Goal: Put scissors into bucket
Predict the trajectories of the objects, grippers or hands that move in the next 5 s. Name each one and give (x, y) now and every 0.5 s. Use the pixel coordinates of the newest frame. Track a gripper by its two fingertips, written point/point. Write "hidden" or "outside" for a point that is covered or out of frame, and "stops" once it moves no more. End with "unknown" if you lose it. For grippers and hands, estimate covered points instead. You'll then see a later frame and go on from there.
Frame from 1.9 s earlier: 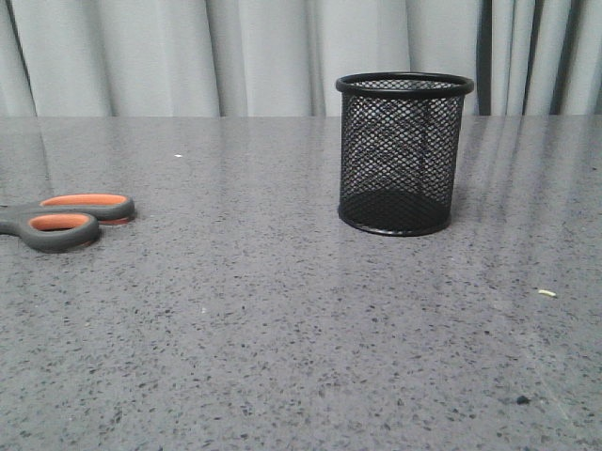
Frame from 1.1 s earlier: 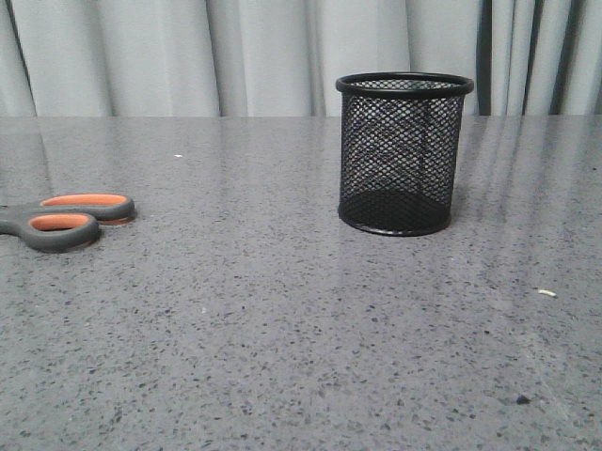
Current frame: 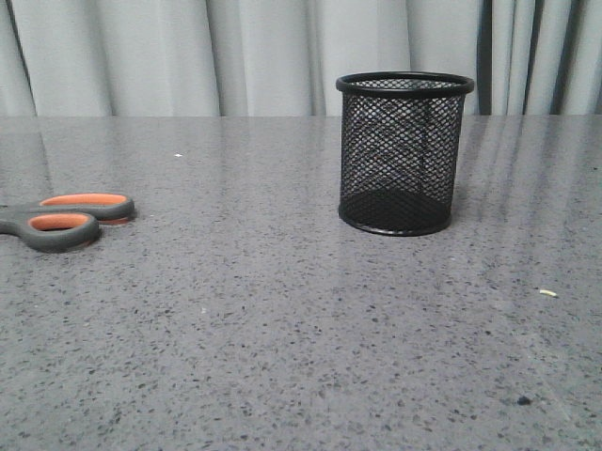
grey and orange scissors: (42, 220) (42, 220) (42, 220) (42, 220) (42, 220) (42, 220) (42, 220) (44, 219) (44, 218) (57, 220) (64, 222)
left gripper: outside outside outside outside outside (0, 205)/(9, 181) (0, 230)/(25, 201) (3, 233)/(31, 203) (8, 239)/(31, 208) (11, 241)/(29, 216) (13, 242)/(28, 222)

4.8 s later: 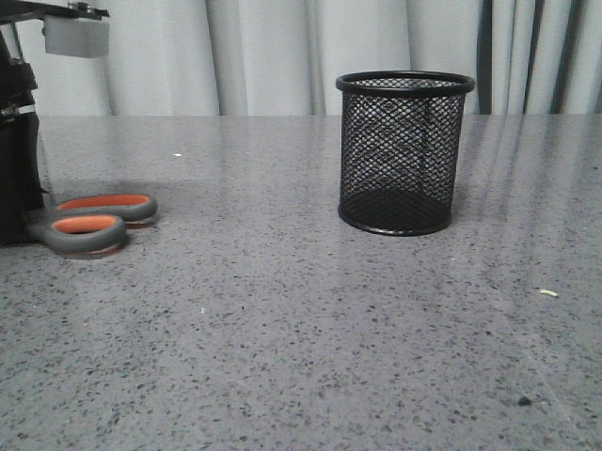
grey and orange scissors: (64, 222) hidden hidden hidden hidden hidden hidden (464, 71) (451, 86) stops

